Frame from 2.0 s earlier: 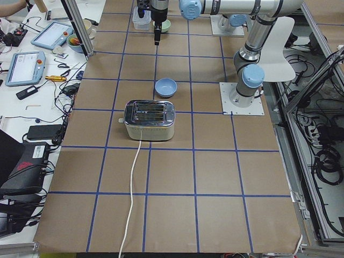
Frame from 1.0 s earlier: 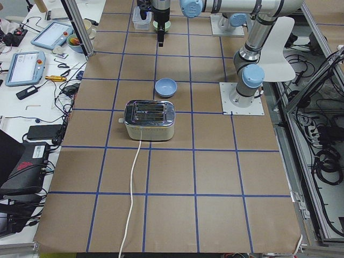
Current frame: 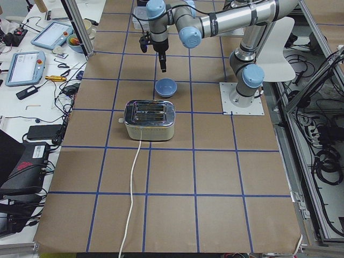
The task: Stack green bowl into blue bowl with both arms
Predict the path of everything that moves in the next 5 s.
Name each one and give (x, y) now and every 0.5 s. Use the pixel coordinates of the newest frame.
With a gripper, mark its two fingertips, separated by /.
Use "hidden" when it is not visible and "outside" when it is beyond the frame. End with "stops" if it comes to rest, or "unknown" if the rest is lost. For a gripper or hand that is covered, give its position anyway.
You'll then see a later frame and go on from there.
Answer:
blue bowl: (166, 88) (166, 88) (166, 88) (165, 84) (162, 78) (157, 64) (152, 50) stops
robot's left gripper: (164, 70)/(163, 59) (167, 90)/(167, 79) (168, 97)/(168, 87) (168, 96)/(168, 93) (163, 86)/(163, 85) (156, 62)/(156, 62) (155, 56)/(155, 55) (158, 56)/(158, 55) (150, 58)/(150, 50) (151, 55)/(152, 43) (160, 42)/(160, 30)
robot's right gripper: outside outside outside outside outside outside outside outside (168, 6)/outside (172, 25)/(173, 18) (168, 32)/(168, 25)

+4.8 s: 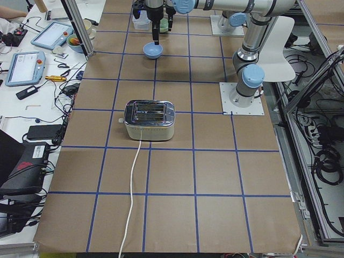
green bowl: (162, 25) (162, 25) (163, 25) (162, 26) (159, 29) (155, 32) (154, 38) (153, 46) (153, 49) stops
robot's right gripper: (171, 31)/(172, 24) (165, 32)/(166, 26) (166, 33)/(166, 27) (165, 31)/(165, 31) (161, 30)/(161, 30) (156, 37)/(156, 36) (157, 48)/(157, 48) (156, 50)/(156, 46) (154, 27)/(155, 19) outside outside

